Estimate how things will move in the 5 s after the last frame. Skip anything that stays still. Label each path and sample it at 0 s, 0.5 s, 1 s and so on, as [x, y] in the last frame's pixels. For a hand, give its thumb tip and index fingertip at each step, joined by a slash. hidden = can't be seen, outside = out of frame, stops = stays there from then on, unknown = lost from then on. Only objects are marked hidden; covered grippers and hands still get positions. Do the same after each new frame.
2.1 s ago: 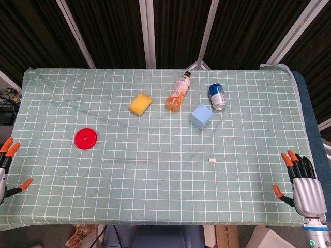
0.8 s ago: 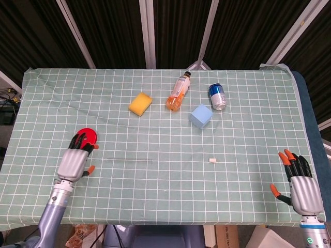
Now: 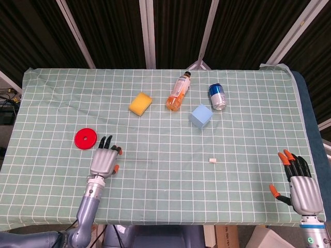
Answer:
clear glass test tube: [129, 160] [129, 160] [129, 160] [128, 159] [126, 150] [124, 135] [127, 128] [125, 127] stops
left robot hand: [117, 166]/[121, 153] [123, 164]/[126, 154] [124, 165]/[127, 157] [126, 161]/[128, 156] [124, 152]/[127, 146] [121, 139]/[124, 132] [123, 132]/[126, 125] [121, 131]/[124, 124] stops
right robot hand: [270, 185]/[279, 153] [270, 185]/[279, 153] [270, 185]/[280, 153] [271, 185]/[280, 153] [267, 184]/[274, 154] [252, 177]/[252, 158] [223, 170]/[222, 156] [216, 165]/[216, 153] [215, 164]/[216, 156] stops

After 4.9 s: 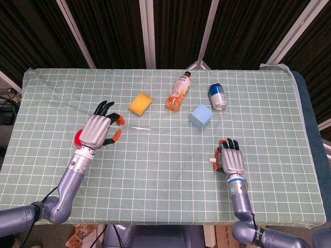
clear glass test tube: [124, 126] [127, 126] [141, 131] [153, 135] [156, 136] [156, 136] [155, 136] [156, 136] [157, 137] stops
small white stopper: [213, 160] [212, 155] [217, 135] [210, 123] [200, 127] [191, 127] [188, 127] [184, 129] stops
left robot hand: [120, 130]/[123, 124] [123, 131]/[126, 124] [138, 134]/[140, 128] [149, 138]/[152, 133] [152, 141]/[154, 134] [152, 140]/[153, 134] [151, 141]/[152, 135] [152, 141]/[153, 135] [153, 141]/[155, 135] stops
right robot hand: [215, 163]/[216, 158] [215, 157]/[216, 152] [220, 138]/[221, 131] [214, 126]/[214, 119] [204, 129]/[202, 122] [196, 130]/[194, 123] [193, 130]/[190, 123] [189, 131]/[187, 124] stops

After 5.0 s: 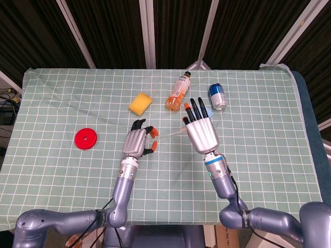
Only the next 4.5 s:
clear glass test tube: [160, 137] [160, 137] [160, 137] [162, 137] [163, 137] [160, 137] [152, 144] [146, 151] [146, 154] [146, 154]
small white stopper: [184, 130] [185, 130] [185, 130] [184, 131] [184, 132] [183, 134] [175, 143] [170, 151] [170, 154] [170, 154]
left robot hand: [156, 142]/[157, 135] [156, 142]/[157, 135] [156, 142]/[157, 135] [158, 141]/[159, 135] [159, 141]/[161, 135] [157, 142]/[158, 136] [148, 148]/[150, 141] [141, 154]/[144, 145] [131, 156]/[133, 130] [95, 154]/[94, 121]
right robot hand: [188, 132]/[186, 125] [189, 132]/[187, 125] [189, 133]/[188, 126] [188, 134]/[186, 126] [190, 133]/[185, 120] [196, 130]/[188, 105] [210, 127]/[205, 99] [218, 125]/[215, 97] [228, 132]/[228, 103] [257, 152]/[263, 121]

